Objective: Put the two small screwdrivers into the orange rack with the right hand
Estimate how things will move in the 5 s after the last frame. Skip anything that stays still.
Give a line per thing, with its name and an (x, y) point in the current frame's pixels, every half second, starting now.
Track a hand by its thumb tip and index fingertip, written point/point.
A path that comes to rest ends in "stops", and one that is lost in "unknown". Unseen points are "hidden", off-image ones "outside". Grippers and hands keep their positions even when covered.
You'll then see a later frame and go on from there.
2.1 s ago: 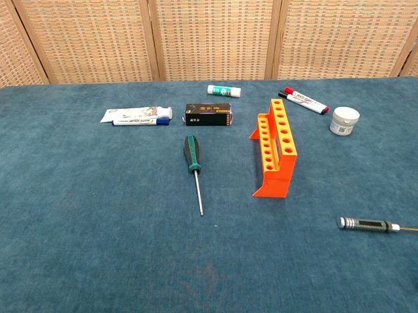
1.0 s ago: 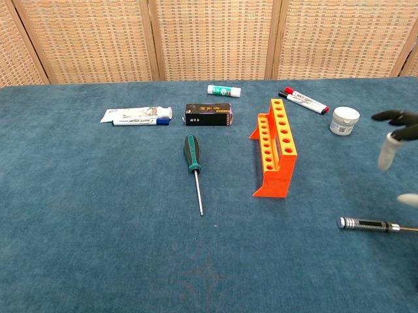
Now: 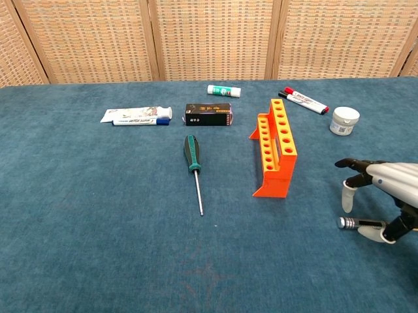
black and silver screwdriver: (380, 226) (380, 226) (380, 226) (381, 228) (376, 217) (368, 152) (346, 68) (305, 55) (286, 70) (289, 81) (290, 89)
right robot hand: (360, 230)/(347, 210) (354, 231)/(342, 213) (355, 233)/(344, 215) (357, 234)/(351, 218) (353, 220)/(348, 204) (354, 143)/(352, 119) (342, 50)/(347, 17) (303, 31)/(310, 3) (283, 46)/(290, 19) (286, 58)/(291, 32) (287, 67)/(292, 41)

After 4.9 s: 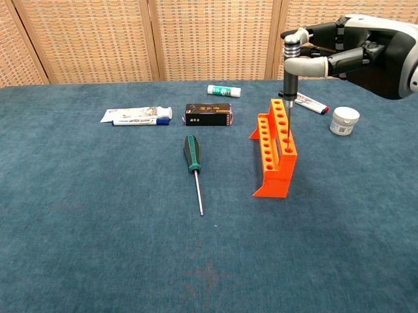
black and silver screwdriver: (290, 87) (289, 96) (290, 113) (288, 127) (286, 134) (284, 138) (286, 139) (288, 142) (291, 144) stops
right robot hand: (287, 65)/(292, 40) (286, 73)/(291, 48) (287, 91)/(291, 68) (283, 105)/(285, 83) (279, 113)/(280, 93) (278, 118)/(279, 98) (279, 119)/(280, 100) (283, 124)/(284, 105) (283, 128)/(284, 109) (285, 128)/(284, 110) (290, 125)/(291, 106)

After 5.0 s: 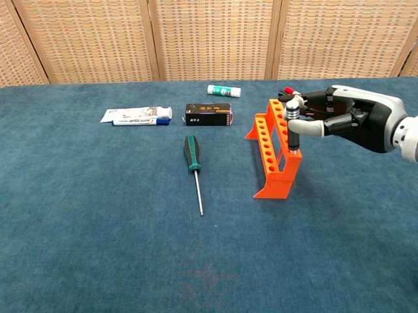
right robot hand: (290, 125)/(291, 106) (290, 131)/(279, 109) (299, 111)/(272, 87) (314, 68)/(269, 56) (316, 65)/(255, 80) (310, 76)/(261, 98) (301, 96)/(260, 117) (301, 96)/(265, 118) (303, 95)/(275, 124) (312, 92)/(283, 120) (313, 94)/(281, 123)

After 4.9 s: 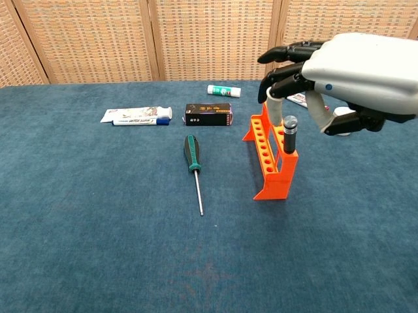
right robot hand: (310, 93)/(276, 123) (325, 97)/(298, 125) (342, 90)/(314, 118) (364, 61)/(330, 88) outside outside outside outside outside outside outside

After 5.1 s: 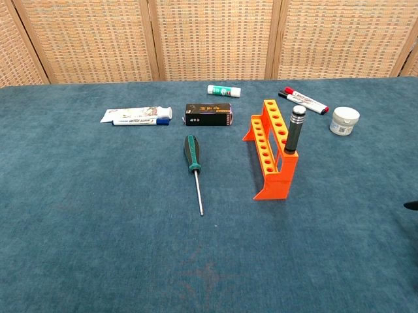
small green and black screwdriver: hidden (415, 166) (368, 69) (318, 46) (293, 53) (288, 60) (286, 73) (281, 99) (280, 109) (279, 116) (281, 117)
right robot hand: outside (417, 155)/(411, 143) (375, 53)/(373, 31) (322, 25)/(327, 3) (295, 35)/(302, 10) (289, 43)/(296, 18) (287, 57)/(293, 33) (280, 85)/(283, 60) (279, 95)/(280, 70) (280, 104)/(275, 81) (280, 107)/(268, 91)

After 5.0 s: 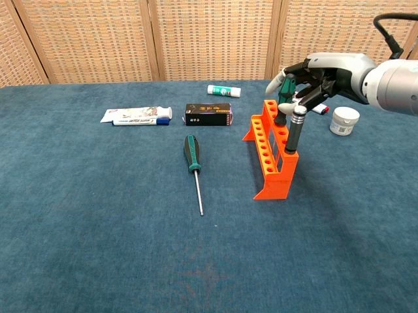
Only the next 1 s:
right robot hand: (280, 107)/(268, 91) (287, 101)/(274, 74) (377, 90)/(354, 5)

